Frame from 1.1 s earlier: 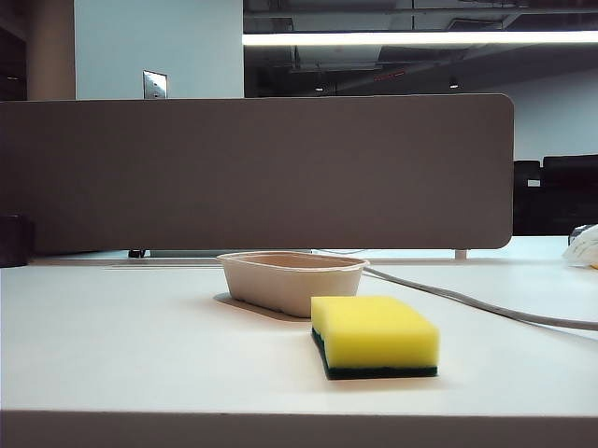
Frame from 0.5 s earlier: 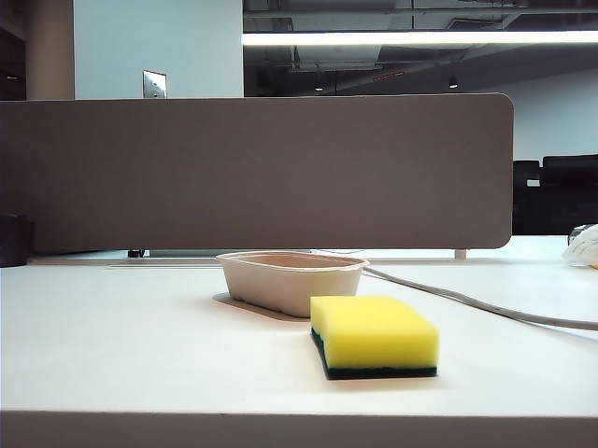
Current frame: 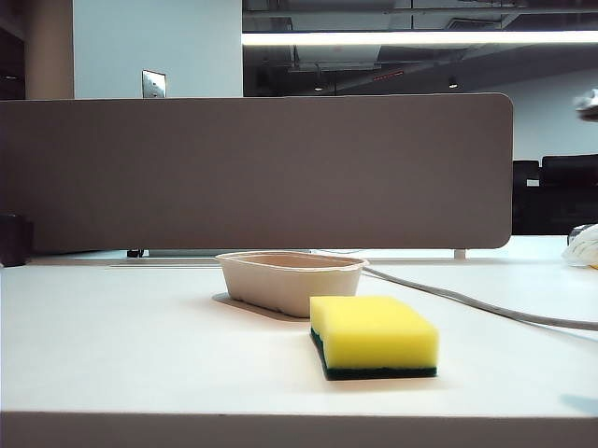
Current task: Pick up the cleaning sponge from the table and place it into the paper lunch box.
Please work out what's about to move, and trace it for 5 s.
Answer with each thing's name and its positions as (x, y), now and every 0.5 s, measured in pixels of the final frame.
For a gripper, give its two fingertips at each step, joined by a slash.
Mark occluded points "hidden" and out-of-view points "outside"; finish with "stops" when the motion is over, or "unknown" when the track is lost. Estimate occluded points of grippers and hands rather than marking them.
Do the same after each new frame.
yellow and green sponge: (373, 336) (373, 336) (385, 332) (397, 329) (352, 265) (300, 230) (277, 254) (271, 258) stops
robot's left gripper: outside (20, 269)/(20, 269) (48, 252)/(48, 252) (47, 244)/(47, 244) (32, 218)/(32, 218) outside outside outside outside outside outside
robot's right gripper: (586, 107)/(588, 112) (424, 203)/(461, 229) (272, 244)/(375, 277) (317, 326)/(419, 327) (315, 198)/(320, 198) (279, 225)/(282, 225) (259, 234)/(295, 232) (300, 92)/(303, 92) (406, 27)/(410, 28) outside (536, 17)/(540, 17)

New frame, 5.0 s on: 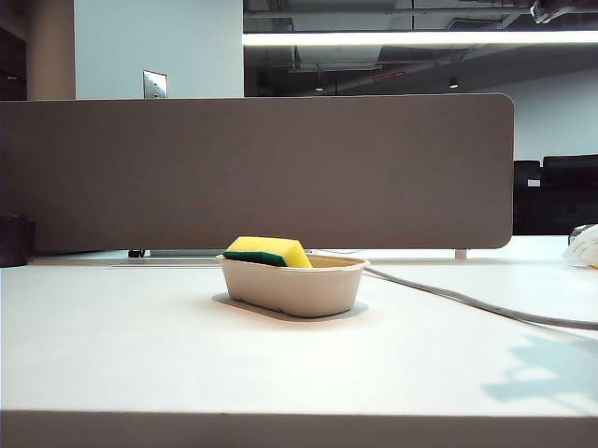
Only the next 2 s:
robot's right gripper: (536, 17)/(540, 17) outside outside outside outside

